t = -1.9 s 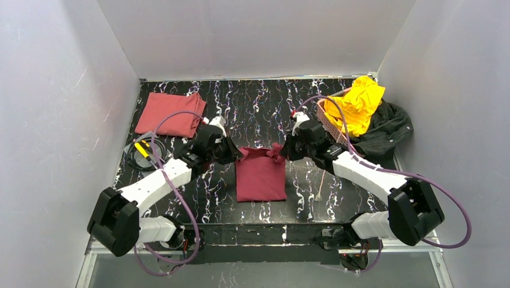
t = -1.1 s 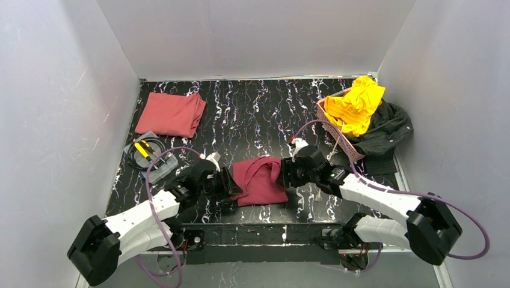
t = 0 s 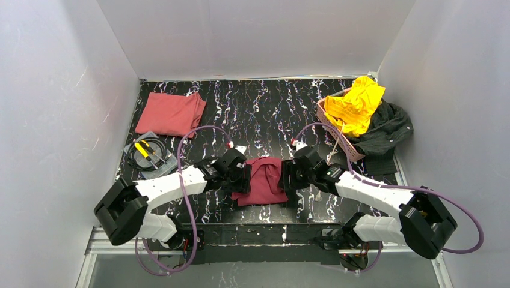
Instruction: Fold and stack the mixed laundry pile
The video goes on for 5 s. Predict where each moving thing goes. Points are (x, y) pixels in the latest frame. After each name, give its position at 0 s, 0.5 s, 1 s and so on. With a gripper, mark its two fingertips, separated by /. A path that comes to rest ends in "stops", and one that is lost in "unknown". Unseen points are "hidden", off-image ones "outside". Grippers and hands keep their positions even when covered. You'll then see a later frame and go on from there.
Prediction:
dark red shirt: (260, 181) (261, 182) (263, 186) (264, 191) (264, 191) (264, 191) (263, 190) (255, 183) (233, 161) (211, 134) (200, 125)
robot's left gripper: (239, 188)/(249, 190) (241, 190)/(241, 190) (246, 197)/(246, 197) (242, 207)/(248, 208) (236, 195)/(252, 197) (232, 196)/(244, 193) (241, 191)/(250, 188) (247, 187)/(248, 187) (220, 156)/(220, 156) (206, 124)/(206, 124) (197, 120)/(197, 120)
robot's right gripper: (278, 185)/(290, 184) (281, 187)/(281, 187) (285, 200)/(285, 200) (281, 200)/(291, 202) (275, 184)/(294, 184) (280, 189)/(293, 189) (279, 191)/(287, 190) (274, 190)/(284, 190) (275, 189)/(293, 188) (280, 187)/(299, 185) (280, 188)/(300, 186)

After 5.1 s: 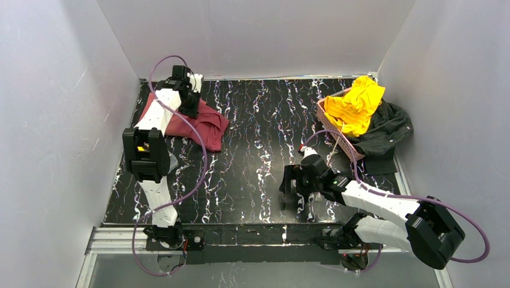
dark red shirt: (198, 124) (180, 114) (177, 108) (175, 111) (173, 112) stops
robot's left gripper: (195, 117)/(195, 117) (179, 101)/(180, 102) (173, 95)/(174, 95) (166, 102)/(166, 102) (146, 102)/(159, 98) (178, 114)/(189, 109) (199, 117)/(207, 115) (198, 118)/(201, 117) (200, 125)/(200, 125) (194, 125)/(198, 123) (192, 125)/(198, 123)

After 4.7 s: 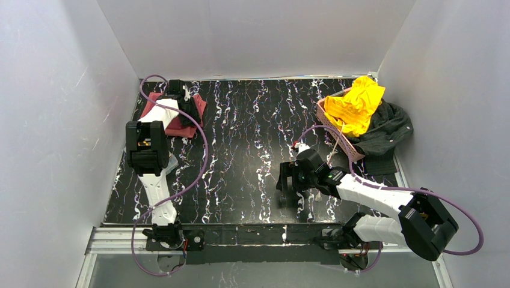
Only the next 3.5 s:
robot's left gripper: (193, 125)/(199, 123) (192, 125)/(198, 123) (198, 119)/(198, 119) (182, 118)/(182, 118) (177, 121)/(177, 121) (168, 134)/(178, 128) (157, 122)/(178, 115) (155, 142)/(179, 139)
robot's right gripper: (277, 186)/(296, 184) (277, 187)/(296, 185) (277, 188)/(295, 186) (276, 186)/(294, 184) (277, 188)/(296, 186) (279, 185)/(299, 182) (300, 149)/(322, 147) (320, 137)/(345, 135)

